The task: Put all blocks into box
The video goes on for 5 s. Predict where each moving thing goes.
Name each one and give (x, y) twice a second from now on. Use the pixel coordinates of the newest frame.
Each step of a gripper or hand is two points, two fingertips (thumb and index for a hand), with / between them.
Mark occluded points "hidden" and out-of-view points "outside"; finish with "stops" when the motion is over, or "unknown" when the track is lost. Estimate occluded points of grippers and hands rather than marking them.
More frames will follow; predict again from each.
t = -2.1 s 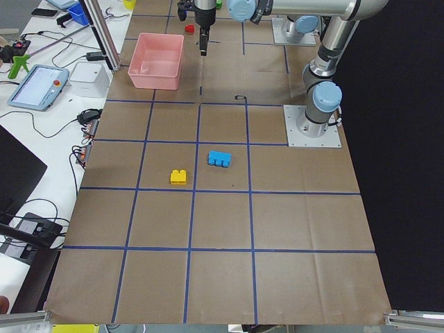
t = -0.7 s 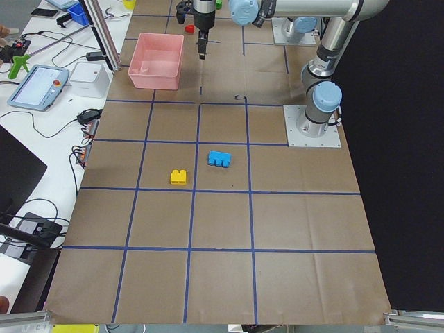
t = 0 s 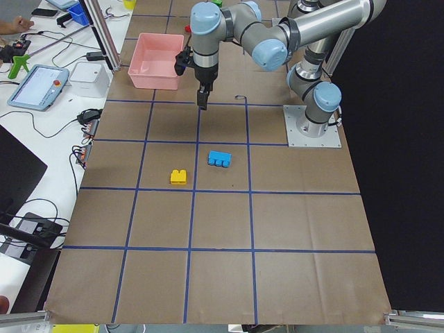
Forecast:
blue block: (219, 159) (219, 159) (219, 159) (219, 159) (219, 159) (219, 159) (219, 160) (219, 160) (214, 153) (200, 132) (185, 111)
human hand: (29, 28)/(34, 23) (29, 28)/(33, 23) (5, 28)/(7, 25) outside outside outside outside outside outside outside outside
robot's left gripper: (204, 111)/(210, 93) (215, 139)/(222, 120) (215, 147)/(220, 128) (213, 157)/(218, 139) (210, 165)/(215, 148) (214, 166)/(219, 148) (215, 166)/(220, 149) (215, 166)/(219, 152) (214, 165)/(217, 154) (202, 158)/(206, 146) (186, 129)/(190, 117)
robot's right gripper: outside outside outside outside outside outside (216, 3)/outside (218, 5)/outside (219, 5)/outside (219, 4)/outside outside

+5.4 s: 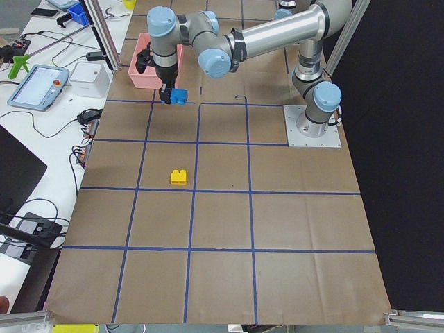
blue block: (176, 96) (154, 64) (158, 66) (163, 70) (166, 72) hidden hidden hidden hidden (166, 72) (166, 72)
red block: hidden hidden hidden hidden hidden hidden hidden (189, 28) (189, 28) (189, 28) (189, 18)
robot's left gripper: (169, 103)/(172, 92) (149, 70)/(151, 60) (156, 61)/(156, 52) (159, 64)/(160, 54) (151, 63)/(151, 49) (144, 80)/(145, 64) (149, 122)/(150, 103) (160, 157)/(163, 137) (169, 175)/(172, 156) (174, 181)/(176, 163) (175, 184)/(178, 166)
robot's right gripper: outside outside (174, 9)/(168, 7) (164, 24)/(157, 22) (167, 25)/(156, 21) (175, 13)/(166, 8) (188, 7)/outside (191, 21)/(192, 12) (192, 32)/(194, 23) (193, 33)/(194, 26) (192, 30)/(193, 26)

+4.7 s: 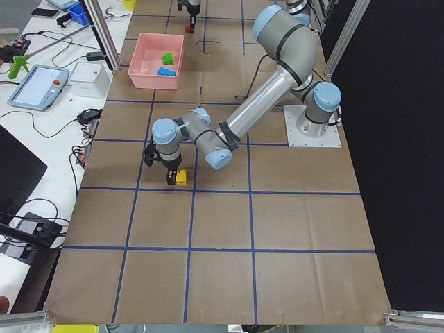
yellow block: (178, 177) (178, 177) (178, 177) (175, 171) (167, 142) (158, 108) (149, 74) (153, 66) (158, 57) hidden hidden
red block: (189, 28) (189, 12) (188, 1) hidden (153, 37) hidden hidden hidden (153, 54) stops
robot's left gripper: (174, 183)/(177, 165) (176, 185)/(179, 168) (178, 186)/(180, 173) (175, 182)/(177, 170) (167, 151)/(170, 139) (154, 117)/(156, 105) (148, 79)/(148, 68) (150, 58)/(150, 49) (157, 58)/(157, 50) (158, 59)/(158, 49) (152, 54)/(152, 40)
robot's right gripper: (193, 32)/(194, 28) (192, 26)/(192, 23) outside (178, 6)/(177, 3) (159, 37)/(158, 34) (158, 42)/(156, 36) (162, 31)/(160, 24) outside outside outside outside

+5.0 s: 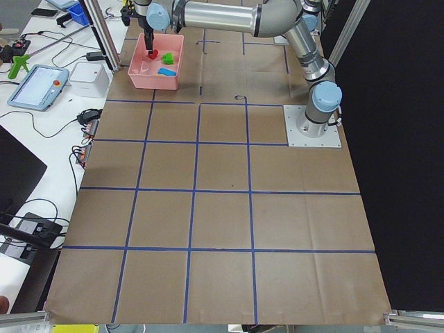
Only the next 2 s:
human hand: outside (2, 31)/(5, 28) (15, 30)/(19, 27) (28, 29)/(34, 25) (30, 28)/(35, 24)
robot's left gripper: (152, 54)/(152, 40) (176, 55)/(177, 40) (205, 56)/(205, 41) (204, 58)/(204, 44) (201, 56)/(202, 41)

